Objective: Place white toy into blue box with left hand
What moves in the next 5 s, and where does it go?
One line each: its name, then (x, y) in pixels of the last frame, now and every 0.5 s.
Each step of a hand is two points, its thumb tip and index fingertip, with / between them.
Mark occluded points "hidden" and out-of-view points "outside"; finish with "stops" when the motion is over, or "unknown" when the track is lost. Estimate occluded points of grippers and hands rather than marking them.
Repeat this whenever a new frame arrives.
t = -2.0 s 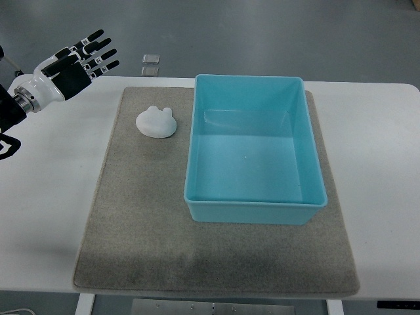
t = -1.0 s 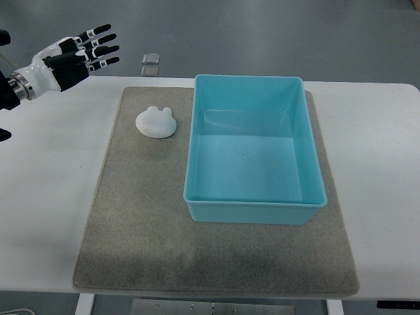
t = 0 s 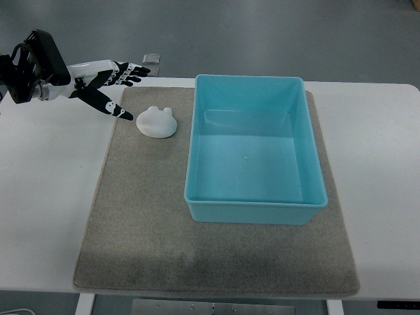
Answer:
white toy: (156, 123) (156, 123) (156, 123) (156, 123) (156, 123) (156, 123) (153, 117) (145, 82) (157, 57) (197, 71) (224, 100)
black and white robot hand: (133, 119)/(150, 70) (140, 133)/(162, 87) (146, 144)/(173, 102) (146, 143)/(174, 102) (147, 142)/(174, 106) (151, 141)/(171, 115) (154, 124)/(163, 107) (146, 90)/(155, 71) (158, 66)/(170, 46) (196, 81)/(211, 61) (223, 108)/(239, 91)

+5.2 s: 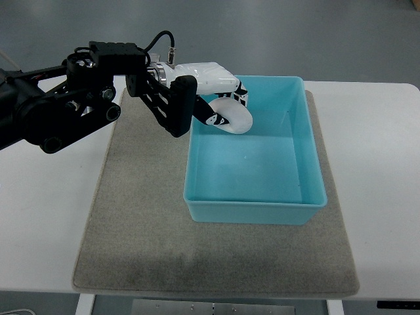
white toy: (231, 115) (238, 126) (242, 133) (246, 141) (249, 145) stops
black and white robot hand: (229, 123)/(246, 107) (234, 136)/(253, 120) (228, 115)/(243, 81) (223, 95)/(232, 42) (206, 69)/(207, 11) (172, 42)/(166, 4) (142, 36)/(140, 14) (126, 39)/(128, 27) (120, 41)/(122, 30) stops

